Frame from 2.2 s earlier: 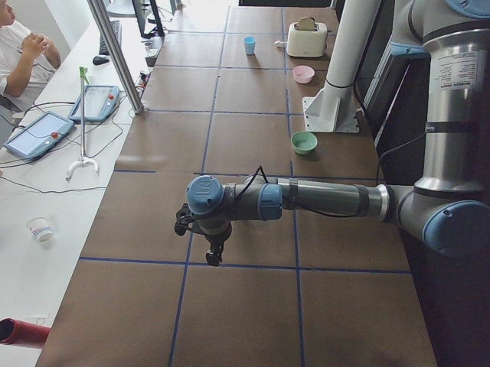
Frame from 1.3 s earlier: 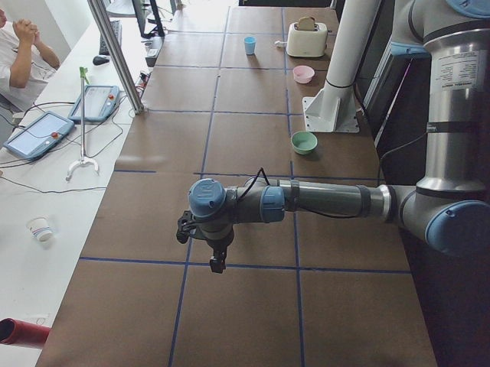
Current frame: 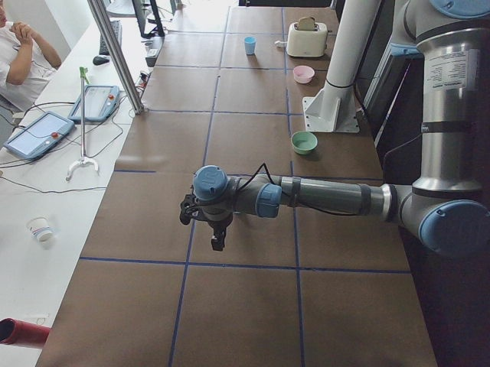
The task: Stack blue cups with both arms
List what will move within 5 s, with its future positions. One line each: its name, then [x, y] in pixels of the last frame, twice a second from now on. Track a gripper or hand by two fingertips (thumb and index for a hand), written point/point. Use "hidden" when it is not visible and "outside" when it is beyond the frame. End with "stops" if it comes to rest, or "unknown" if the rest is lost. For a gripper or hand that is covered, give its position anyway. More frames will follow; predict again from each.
light blue cup: [237, 203] [237, 203] [237, 203] [237, 203] hidden hidden hidden hidden [249, 106] stops
hand on the left: [18, 24]/[26, 26] [18, 24]/[26, 25] [17, 23]/[26, 25] [17, 23]/[25, 24] [18, 23]/[27, 25] [18, 24]/[28, 26] [19, 18]/[29, 21] [20, 12]/[29, 15] [21, 7]/[30, 10] [19, 9]/[28, 13] [17, 12]/[27, 15]
hand on the right: [22, 24]/[18, 27] [22, 23]/[18, 26] [21, 22]/[17, 26] [21, 21]/[17, 25] [22, 22]/[19, 26] [23, 23]/[21, 27] [24, 17]/[22, 21] [25, 11]/[23, 15] [25, 6]/[23, 10] [23, 9]/[21, 13] [22, 12]/[19, 16]
robot's left gripper: [223, 246]/[228, 221] [233, 224]/[233, 202] [240, 219]/[240, 199] [244, 215]/[244, 201] [238, 197]/[238, 197] [237, 138]/[237, 138] [248, 109]/[247, 108] [250, 110]/[250, 110] [251, 111]/[251, 110] [245, 109]/[243, 98] [239, 113]/[237, 98]
robot's right gripper: [247, 6]/[245, 1] [248, 8]/[246, 4] [249, 8]/[247, 4] [250, 9]/[247, 5] [250, 10]/[248, 6] [249, 9]/[247, 6] [249, 9]/[247, 6] [249, 9]/[247, 6] [249, 10]/[247, 7] [246, 15]/[246, 12] [244, 31]/[245, 28]

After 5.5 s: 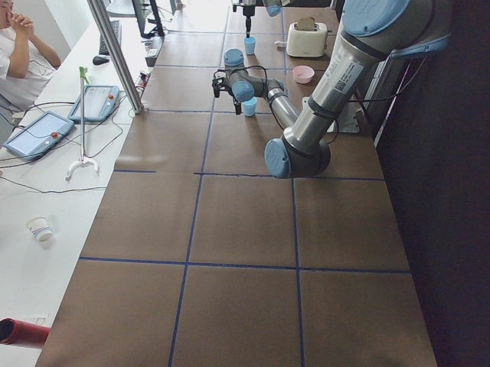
light blue cup: [250, 45] [250, 45] [247, 52] [243, 60] [240, 68] [243, 76] [246, 82] [248, 88] [250, 91] [249, 98] [249, 102]
robot's left gripper: [239, 114]/[236, 100] [239, 116]/[236, 101] [237, 116]/[235, 101] [234, 118]/[232, 103] [231, 126]/[229, 110] [231, 128]/[229, 112] [231, 128]/[229, 112] [231, 128]/[229, 112] [231, 128]/[229, 112] [230, 129]/[229, 113] [222, 145]/[223, 128]
robot's right gripper: [247, 38]/[247, 34] [250, 46]/[250, 41] [250, 48]/[249, 47] [241, 52]/[241, 51] [239, 70]/[239, 70] [241, 80]/[241, 80] [245, 85]/[245, 85] [246, 89]/[247, 89] [247, 90]/[247, 89] [245, 90]/[247, 83] [237, 58]/[240, 51]

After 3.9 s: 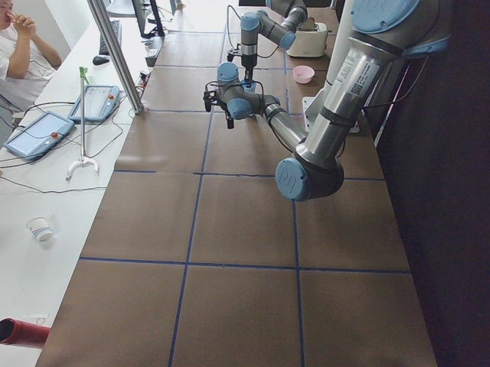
light blue cup: [250, 90] [249, 97] [249, 102] stops
robot's left gripper: [231, 128]/[229, 112] [231, 129]/[229, 112] [224, 141]/[224, 124] [201, 188]/[209, 168] [190, 240]/[202, 216] [199, 247]/[208, 221] [205, 250]/[211, 223] [219, 261]/[224, 234] [222, 262]/[228, 235] [233, 262]/[238, 235] [227, 259]/[232, 231]
robot's right gripper: [247, 90]/[247, 89] [246, 91]/[247, 85] [238, 63]/[241, 56] [235, 31]/[235, 24] [237, 12]/[234, 6] [243, 8]/[240, 2] stops

